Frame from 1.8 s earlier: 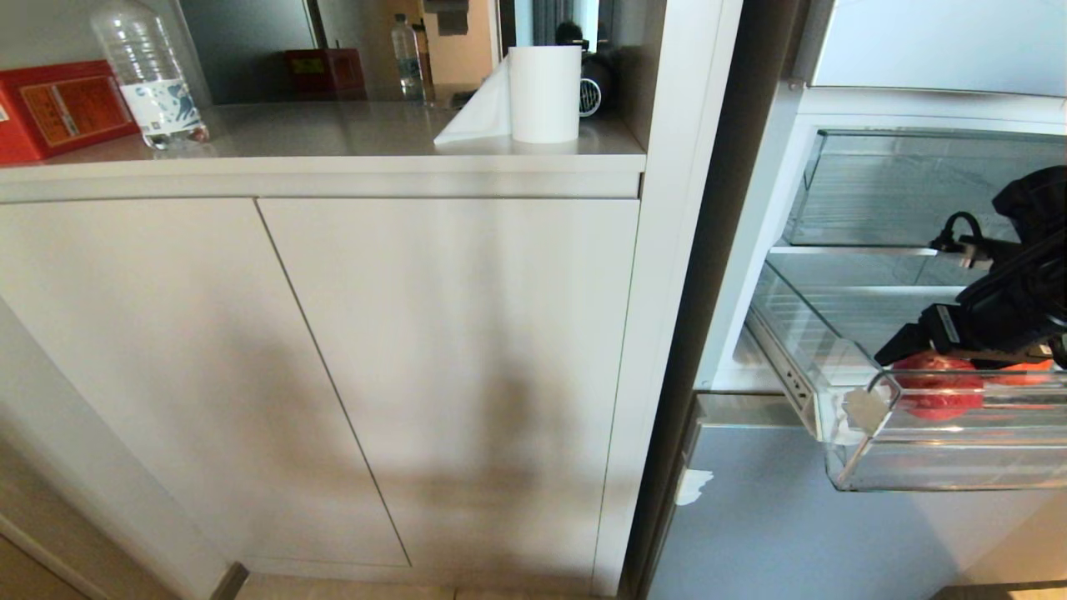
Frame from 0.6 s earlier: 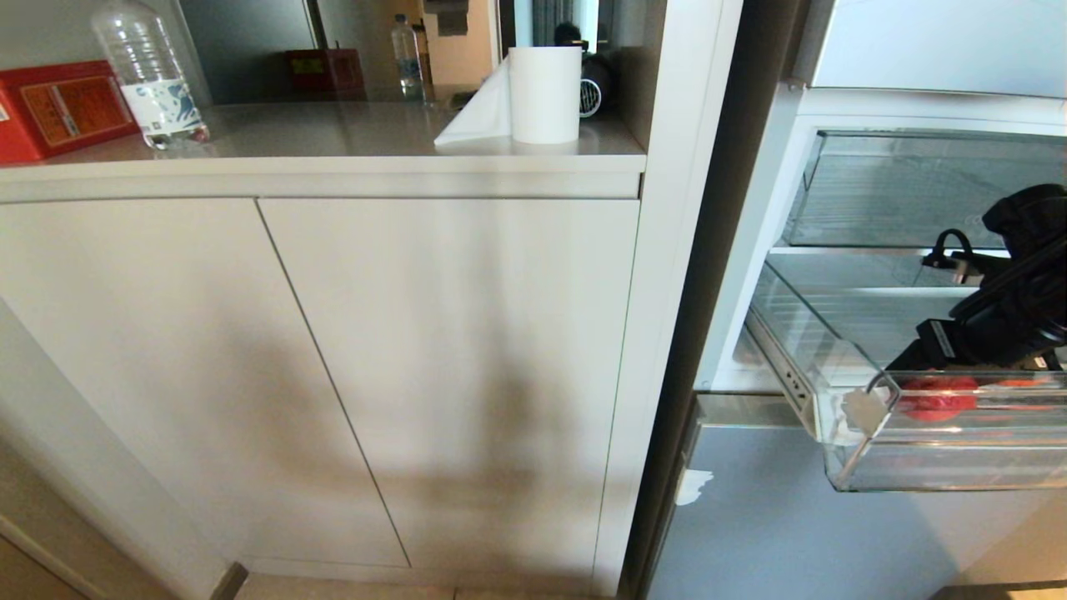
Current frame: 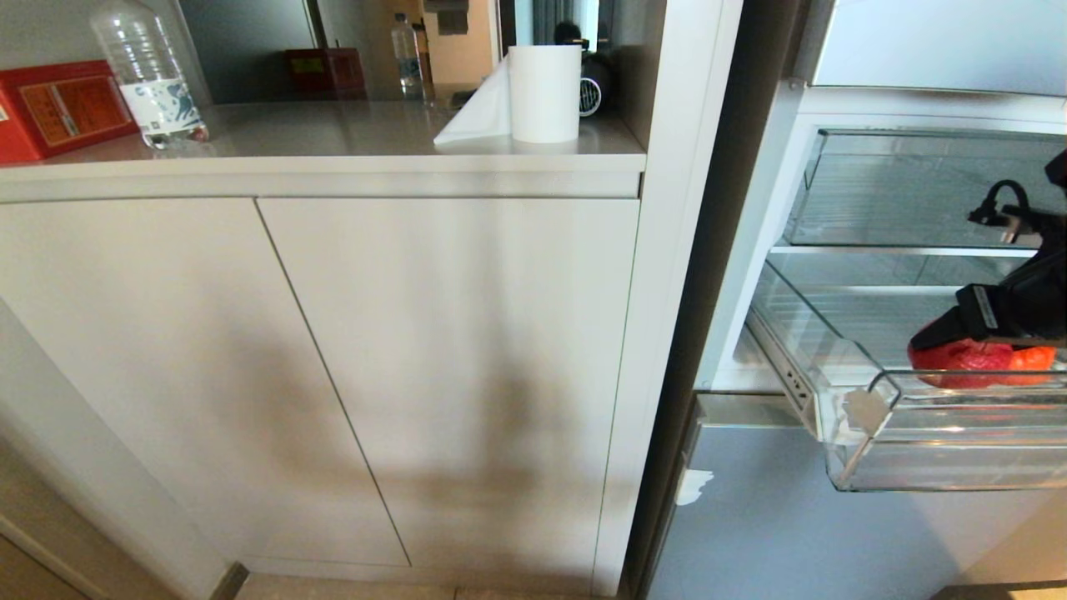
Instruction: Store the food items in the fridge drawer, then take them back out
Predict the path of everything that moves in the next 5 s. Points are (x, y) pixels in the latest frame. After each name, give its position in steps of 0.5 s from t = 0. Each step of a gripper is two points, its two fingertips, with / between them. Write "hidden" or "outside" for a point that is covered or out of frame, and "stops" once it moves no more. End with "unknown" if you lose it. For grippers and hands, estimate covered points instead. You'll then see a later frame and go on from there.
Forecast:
red round fruit: (960, 353) (993, 436) (1026, 518) (1057, 595) hidden hidden hidden hidden hidden hidden hidden
small orange pumpkin: (1010, 353) (1010, 353) (1010, 353) (1010, 353) (1010, 353) (982, 348) (841, 319) (700, 290) (560, 272) (512, 273) (512, 273)
clear plastic fridge drawer: (944, 367) (944, 367) (944, 367) (944, 367) (944, 367) (918, 362) (787, 341) (657, 320) (517, 308) (464, 313) (464, 313)
robot's right gripper: (915, 338)/(976, 344) (1010, 299)/outside outside outside outside outside outside outside outside outside outside

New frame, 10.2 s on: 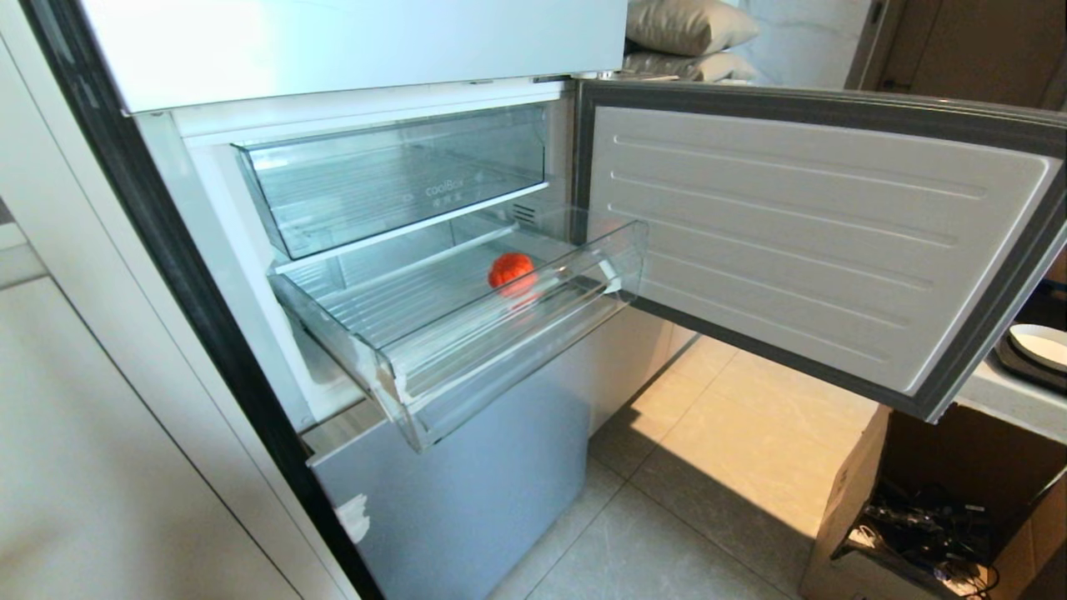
small orange pumpkin: (512, 273) (595, 273) (735, 288) (837, 309) (833, 327) (817, 359) (812, 372) stops
clear plastic fridge drawer: (464, 313) (556, 309) (710, 318) (817, 336) (813, 354) (799, 390) (794, 405) stops
robot's right gripper: outside outside outside outside outside outside outside outside (943, 347)/(970, 346) (847, 356)/(907, 352) (809, 362)/(875, 359)

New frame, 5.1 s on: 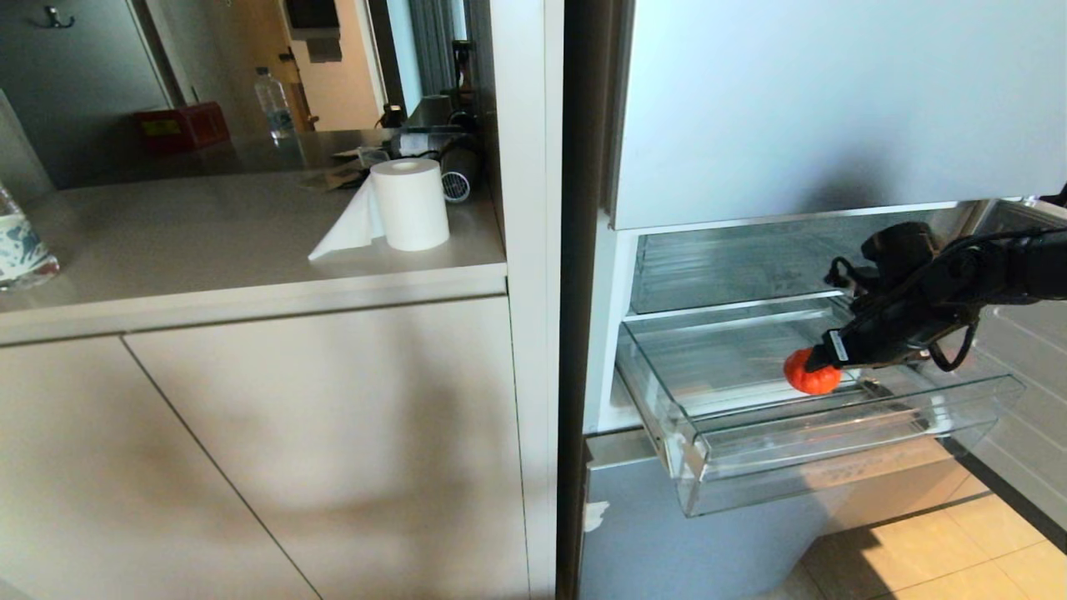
small orange pumpkin: (812, 372) (812, 372) (812, 371) (813, 363) (853, 355) (938, 384) (1009, 480) (1061, 586) (1062, 593) stops
clear plastic fridge drawer: (794, 405) (794, 405) (794, 405) (794, 405) (794, 405) (794, 405) (794, 405) (784, 403) (734, 393) (616, 387) (473, 383)
robot's right gripper: (805, 364)/(871, 360) (787, 365)/(852, 363) (787, 371)/(836, 369) (790, 362)/(832, 362) (813, 342)/(861, 343) (894, 380)/(955, 377) (1034, 472)/outside outside stops

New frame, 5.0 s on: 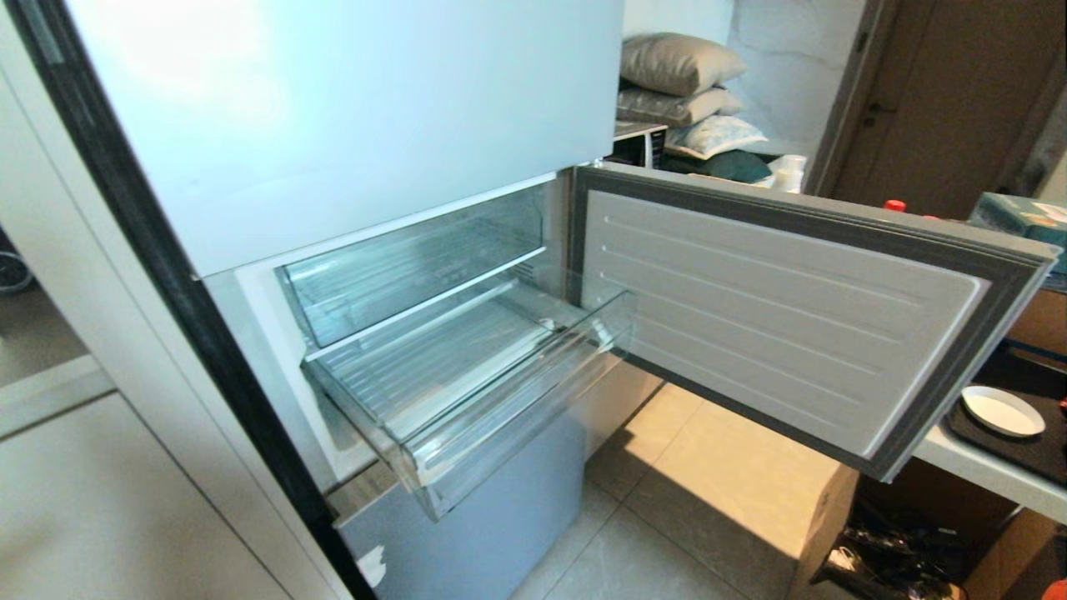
small orange pumpkin: (1064, 597) hidden hidden hidden (1064, 348) (1020, 361) (1000, 374) (991, 378) (977, 380) stops
clear plastic fridge drawer: (473, 383) (449, 386) stops
robot's right gripper: outside outside outside outside outside (993, 361)/(1038, 377) (977, 373)/(1021, 388) (969, 369)/(1027, 388) (976, 355)/(1044, 377) (1049, 346)/outside outside

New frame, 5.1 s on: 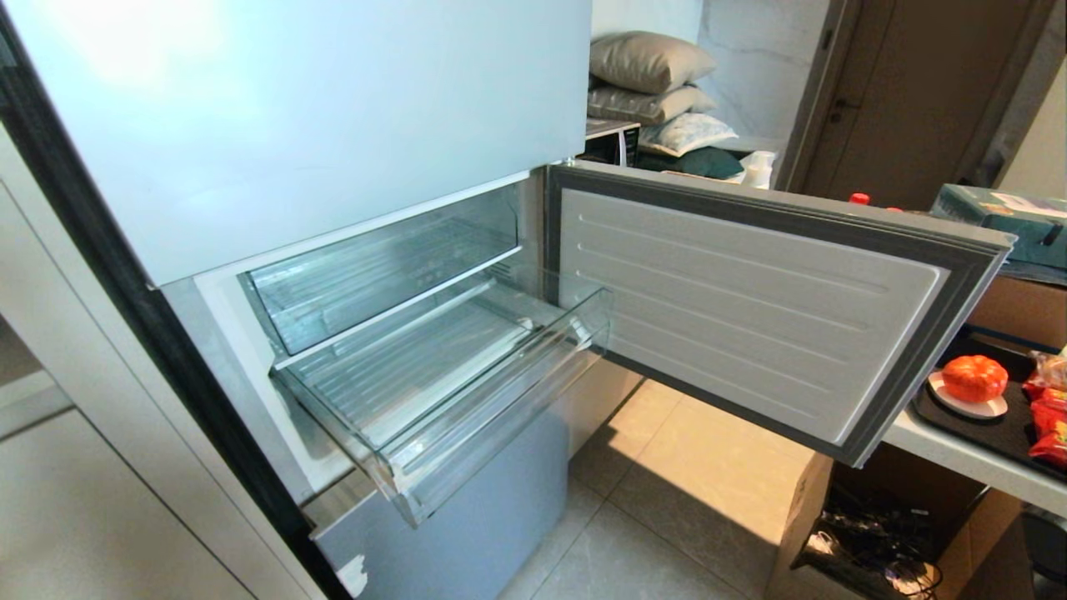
clear plastic fridge drawer: (447, 387) (481, 383) (516, 379) (547, 377) (573, 377) (600, 377) (601, 366) (585, 344) (571, 328) stops
robot's right gripper: outside outside outside outside outside (826, 475)/(828, 475) (671, 406)/(672, 406) (623, 366)/(624, 365) (603, 346)/(604, 347) (600, 353)/(601, 353) (592, 343)/(593, 343)

